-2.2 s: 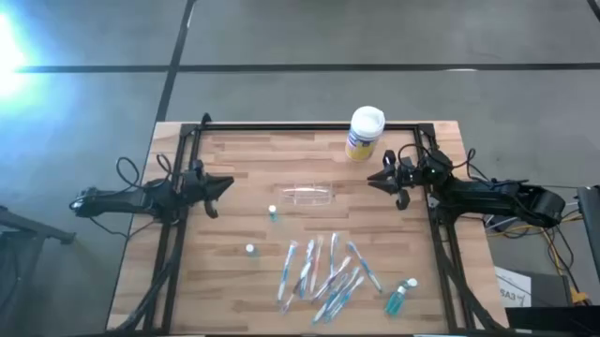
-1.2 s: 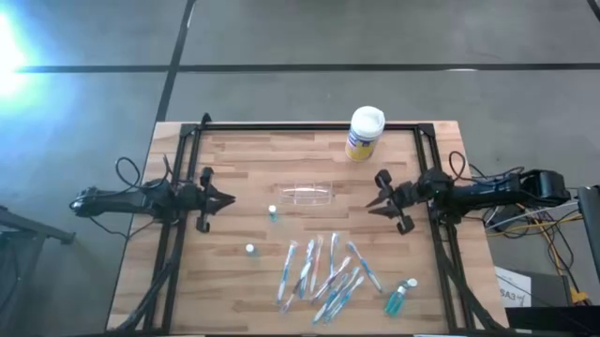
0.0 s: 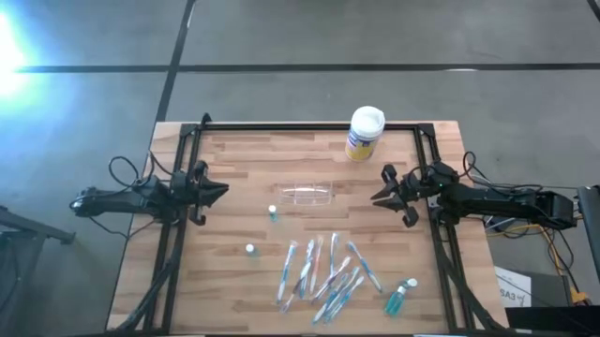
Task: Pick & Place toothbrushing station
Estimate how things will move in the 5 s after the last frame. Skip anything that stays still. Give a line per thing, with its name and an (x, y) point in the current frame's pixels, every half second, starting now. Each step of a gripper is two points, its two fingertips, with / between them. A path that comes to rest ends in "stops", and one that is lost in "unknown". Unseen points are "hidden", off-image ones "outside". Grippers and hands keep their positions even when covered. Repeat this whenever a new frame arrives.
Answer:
robot's left gripper: (231, 187)/(231, 190) (248, 179)/(248, 180) (261, 178)/(263, 181) (267, 183)/(271, 189) (269, 194)/(272, 201) (269, 198)/(274, 216) (266, 196)/(277, 211) (266, 202)/(278, 216) (266, 202)/(277, 217) (269, 205)/(277, 216) (270, 206)/(277, 215)

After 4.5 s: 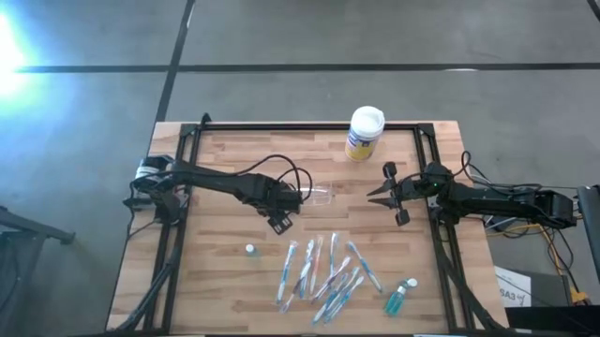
small blue mouthwash bottle: hidden hidden (274, 214) (275, 210) (273, 201) (270, 191) (267, 182) hidden hidden hidden (302, 188)
robot's left gripper: (269, 205)/(277, 216) (270, 206)/(276, 215) (272, 208)/(275, 213) (272, 206)/(274, 212) (261, 199)/(261, 206) (245, 203)/(245, 209) (260, 172)/(261, 178) (293, 166)/(294, 172) (304, 176)/(302, 182) stops

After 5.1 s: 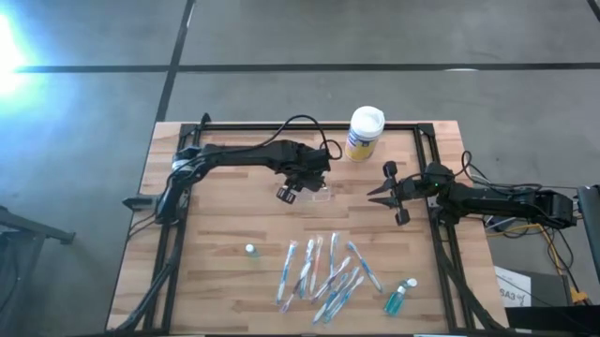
robot's left gripper: (303, 178)/(301, 183) (303, 180)/(300, 184) (302, 180)/(298, 186) (302, 176)/(297, 185) (288, 176)/(287, 181) (266, 165)/(266, 165) (266, 171)/(266, 171) (270, 176)/(270, 176) stops
robot's right gripper: (368, 199)/(367, 195) (368, 199)/(367, 195) (368, 199)/(367, 195) (368, 199)/(367, 195) (367, 200)/(366, 197) (359, 196)/(359, 196) (336, 208)/(336, 208) (325, 207)/(325, 207) (326, 198)/(326, 197) stops

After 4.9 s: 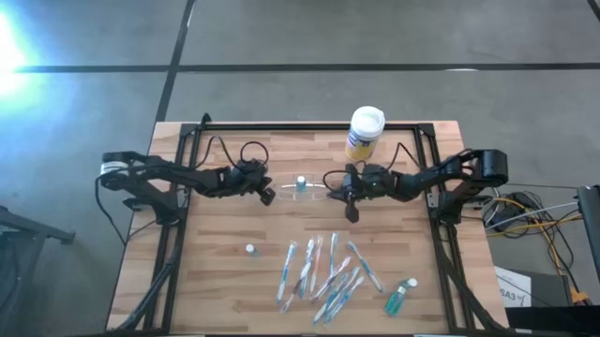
robot's left gripper: (272, 179)/(272, 179) (261, 185)/(261, 185) (256, 209)/(256, 209) (250, 229)/(250, 234) (250, 235)/(248, 249) (251, 241)/(248, 256) (252, 241)/(248, 256) (253, 241)/(249, 256) (254, 241)/(250, 255) (254, 243)/(252, 253) (254, 246)/(253, 253)
robot's right gripper: (326, 196)/(326, 196) (340, 203)/(340, 203) (365, 200)/(365, 199) (367, 192)/(367, 192) stops

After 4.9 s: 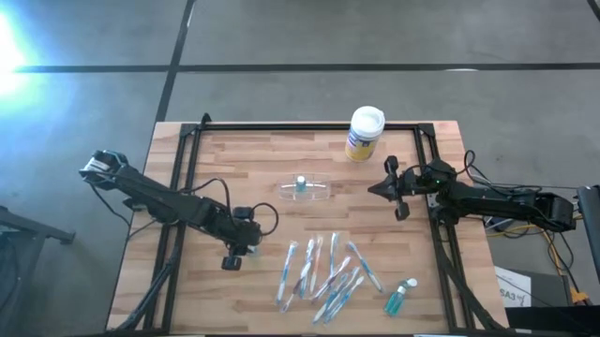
small blue mouthwash bottle: (253, 250) (252, 251) (252, 252) (253, 253) (257, 251) (250, 237) (245, 233) (244, 225) (250, 209) hidden hidden
robot's left gripper: (254, 247)/(253, 253) (254, 245)/(252, 255) (256, 246)/(253, 256) (254, 247)/(252, 254) (260, 247)/(257, 254) (247, 228)/(245, 234) (239, 225)/(237, 232) (238, 223)/(236, 229) (243, 206)/(242, 212) (273, 187)/(274, 194) (302, 178)/(302, 184)

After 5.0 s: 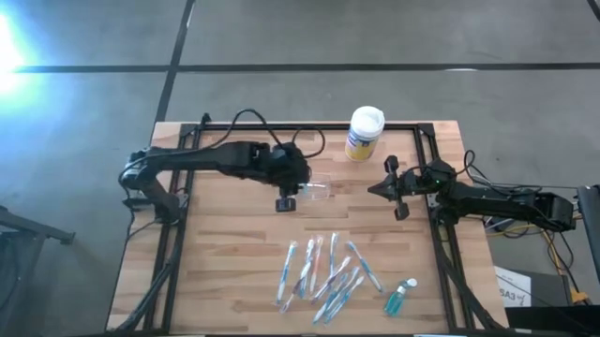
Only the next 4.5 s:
robot's left gripper: (302, 178)/(302, 184) (304, 179)/(304, 186) (303, 179)/(303, 186) (301, 182)/(301, 188) (300, 185)/(300, 191) (301, 181)/(301, 192) (299, 173)/(299, 184) (294, 178)/(294, 179) (266, 185)/(266, 185) (256, 183)/(256, 183)
robot's right gripper: (368, 190)/(367, 190) (368, 190)/(367, 190) (368, 190)/(367, 190) (368, 190)/(367, 190) (368, 190)/(367, 190) (368, 190)/(367, 190) (368, 190)/(367, 190) (368, 190)/(367, 189) (368, 180)/(368, 180) (360, 169)/(360, 169)

